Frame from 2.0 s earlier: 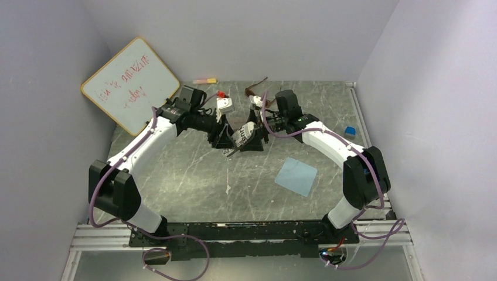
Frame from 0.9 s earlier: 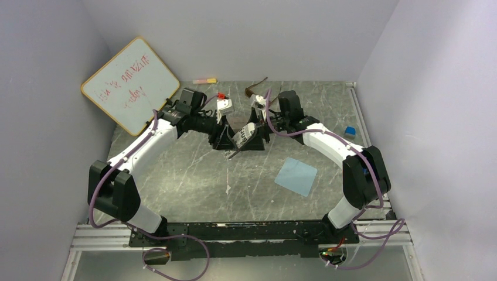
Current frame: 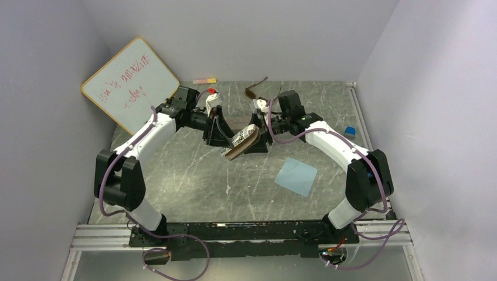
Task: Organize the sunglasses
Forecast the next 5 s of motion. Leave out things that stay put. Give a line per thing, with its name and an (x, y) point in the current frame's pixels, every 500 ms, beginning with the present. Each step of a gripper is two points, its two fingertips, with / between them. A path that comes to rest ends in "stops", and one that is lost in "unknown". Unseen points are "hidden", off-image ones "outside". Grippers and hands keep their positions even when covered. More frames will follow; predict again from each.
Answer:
robot's left gripper: (234, 137)/(233, 145) (223, 131)/(223, 135) (232, 119)/(237, 138) (237, 128)/(242, 148) (237, 134)/(241, 151) (240, 142)/(242, 153) (238, 141)/(236, 148) (230, 137)/(229, 142) (230, 129)/(231, 138) (234, 134)/(235, 138) (234, 133)/(235, 135)

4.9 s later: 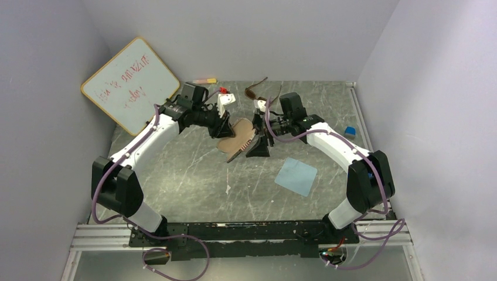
robot's left gripper: (234, 133)/(235, 135) (236, 134)/(237, 136) (239, 132)/(239, 134) (243, 131)/(244, 133) (242, 132)/(242, 133) (241, 129)/(241, 131) (241, 128)/(241, 130) (243, 128)/(243, 129) (242, 126)/(242, 129) (243, 123)/(243, 125) (241, 117)/(243, 130)
robot's right gripper: (246, 155)/(244, 137) (265, 147)/(271, 129) (283, 129)/(296, 115) (288, 127)/(301, 114) stops

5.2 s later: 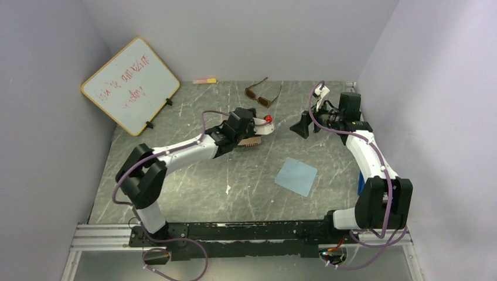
robot's left gripper: (241, 112)/(244, 125) (240, 134)/(241, 138) (241, 144)/(242, 148) (242, 144)/(242, 146) (242, 147)/(242, 148) (242, 146)/(242, 147) (241, 144)/(241, 144) (241, 143)/(241, 143) (241, 138)/(241, 139) (242, 135)/(242, 136) (248, 142)/(253, 163)
robot's right gripper: (291, 127)/(303, 115) (291, 127)/(303, 115) (290, 128)/(302, 115) (290, 128)/(302, 116) (290, 128)/(302, 116) (290, 128)/(302, 116) (290, 128)/(302, 116) (290, 128)/(302, 116) (290, 128)/(302, 116) (291, 129)/(302, 116) (291, 140)/(300, 125)

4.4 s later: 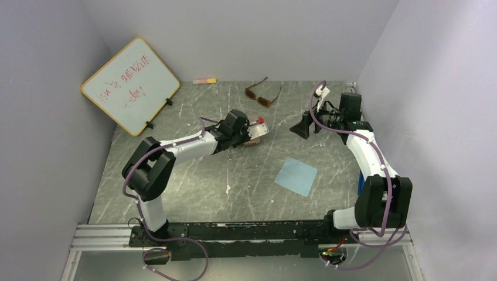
robot's left gripper: (242, 134)/(242, 136) (246, 140)/(251, 159) (270, 156)/(273, 178) (277, 160)/(280, 181) (274, 157)/(278, 177) (263, 144)/(269, 163) (249, 119)/(259, 140) (219, 120)/(233, 137) stops
robot's right gripper: (291, 128)/(302, 116) (291, 139)/(300, 124) (305, 131)/(318, 119) (311, 127)/(325, 116) (310, 129)/(324, 117) (307, 135)/(316, 125) (290, 157)/(294, 147) (287, 166)/(291, 157) (285, 165)/(289, 157) stops

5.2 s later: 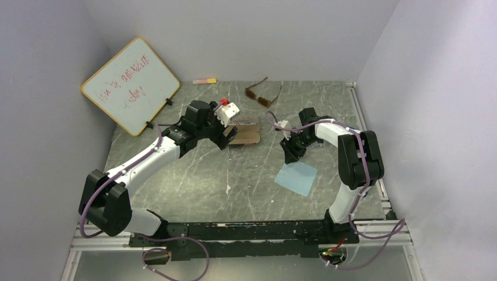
light blue cleaning cloth: (296, 176) (296, 176) (296, 167) (296, 157) (300, 151) (302, 150) (302, 150) (302, 150) (302, 150) (300, 148) (297, 147)
robot's left gripper: (220, 121)/(233, 138) (220, 121)/(234, 138) (222, 122)/(235, 139) (236, 118)/(249, 136) (271, 113)/(282, 129) (275, 123)/(287, 139) (277, 127)/(287, 144) (274, 124)/(284, 140) (279, 120)/(291, 136) (277, 125)/(288, 141) (271, 121)/(282, 137)
robot's right gripper: (286, 163)/(289, 158) (286, 160)/(287, 158) (286, 158)/(286, 158) (293, 139)/(293, 139) (307, 134)/(307, 134) (308, 135)/(316, 135) (327, 120)/(341, 119) (326, 121)/(340, 120) (325, 122)/(340, 121) (325, 122)/(340, 122) (323, 128)/(337, 126)

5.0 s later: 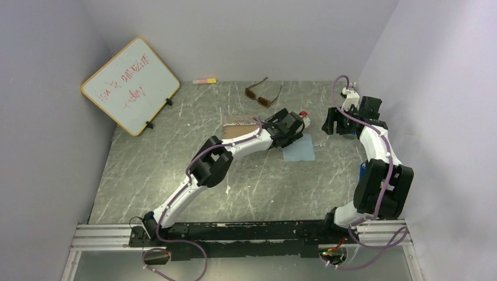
robot's left gripper: (271, 121)/(282, 137) (276, 114)/(288, 128) (275, 131)/(284, 138) (278, 132)/(287, 138) (281, 134)/(287, 138) (282, 134)/(287, 137) (281, 133)/(285, 136) stops
robot's right gripper: (323, 128)/(337, 126) (312, 131)/(322, 131) (308, 131)/(317, 131) (308, 131)/(317, 131) (308, 131)/(316, 131) (307, 131)/(315, 131) stops

